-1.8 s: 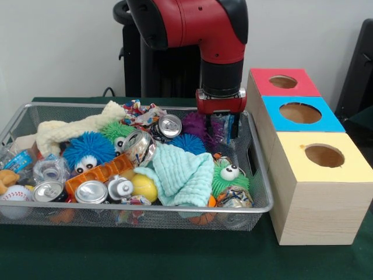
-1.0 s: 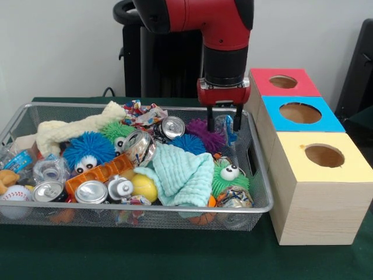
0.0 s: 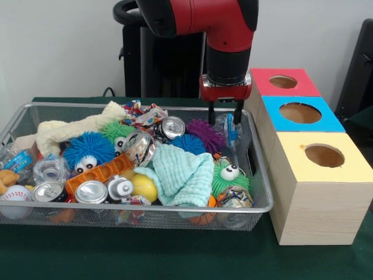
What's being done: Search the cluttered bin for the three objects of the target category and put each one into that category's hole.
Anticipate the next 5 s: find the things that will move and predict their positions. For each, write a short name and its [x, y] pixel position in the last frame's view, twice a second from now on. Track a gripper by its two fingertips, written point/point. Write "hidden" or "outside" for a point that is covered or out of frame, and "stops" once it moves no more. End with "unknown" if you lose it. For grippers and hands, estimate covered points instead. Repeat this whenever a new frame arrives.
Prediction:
crushed clear plastic bottle with blue label: [229, 130] [229, 130] [228, 143] stops
gripper: [232, 123]/[214, 124] [236, 118]/[218, 120] [240, 116]/[222, 118] [237, 112]/[219, 114] [236, 113]/[218, 116] [246, 121]/[228, 124] [246, 120]/[228, 124] [245, 121]/[227, 124] [237, 122]/[219, 125] [229, 123]/[212, 126] [230, 124]/[213, 127]

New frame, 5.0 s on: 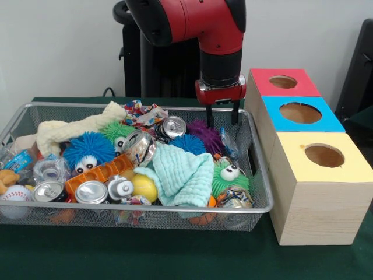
gripper: [230, 124]/[213, 127] [232, 125]/[214, 128] [233, 126]/[216, 129] [236, 128]/[219, 132] [235, 130]/[218, 134] [235, 131]/[218, 134] [236, 135]/[219, 138] [237, 137]/[220, 141] stops

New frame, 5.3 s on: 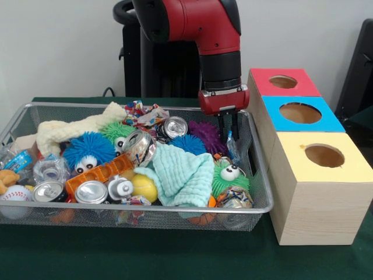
crushed clear plastic bottle with blue label: [233, 148] [233, 148] [226, 143] [219, 132] [217, 122] [224, 104] [236, 85] [257, 80] [264, 81] stops
gripper: [230, 140]/[228, 141] [230, 140]/[228, 140] [227, 137]/[224, 138] [215, 125]/[213, 126] [217, 113]/[214, 113] [214, 96]/[211, 96] [233, 77]/[230, 77] [258, 71]/[255, 71] [264, 71]/[261, 71] stops

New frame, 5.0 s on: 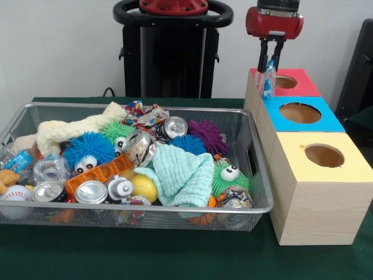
crushed clear plastic bottle with blue label: [267, 80] [271, 79] [282, 76] [297, 76] [303, 87] [293, 91] [291, 96] [293, 100] [293, 103] stops
gripper: [266, 71]/[264, 71] [269, 71]/[267, 71] [277, 66]/[274, 66] [293, 66]/[290, 65] [303, 77]/[300, 77] [291, 82]/[289, 82] [291, 85]/[288, 85] [294, 90]/[292, 89] [294, 93]/[291, 93] stops

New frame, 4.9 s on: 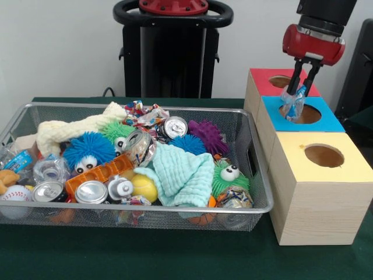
gripper: [295, 94]/[292, 93] [295, 96]/[293, 95] [297, 101]/[294, 100] [299, 106]/[296, 105] [300, 107]/[297, 107] [300, 109]/[297, 109] [300, 109]/[297, 109] [301, 119]/[282, 117] [299, 124]/[280, 122] [300, 122]/[281, 120] [304, 110]/[284, 108]

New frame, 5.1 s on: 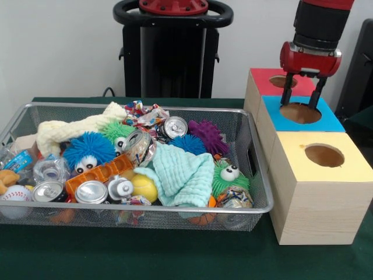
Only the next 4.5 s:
gripper: [305, 107]/[285, 104] [302, 84]/[283, 82] [252, 87]/[233, 84] [195, 96]/[176, 94] [147, 94]/[128, 93] [112, 81]/[92, 81] [122, 90]/[101, 92] [133, 99]/[111, 102] [132, 91]/[112, 99] [113, 76]/[107, 91]

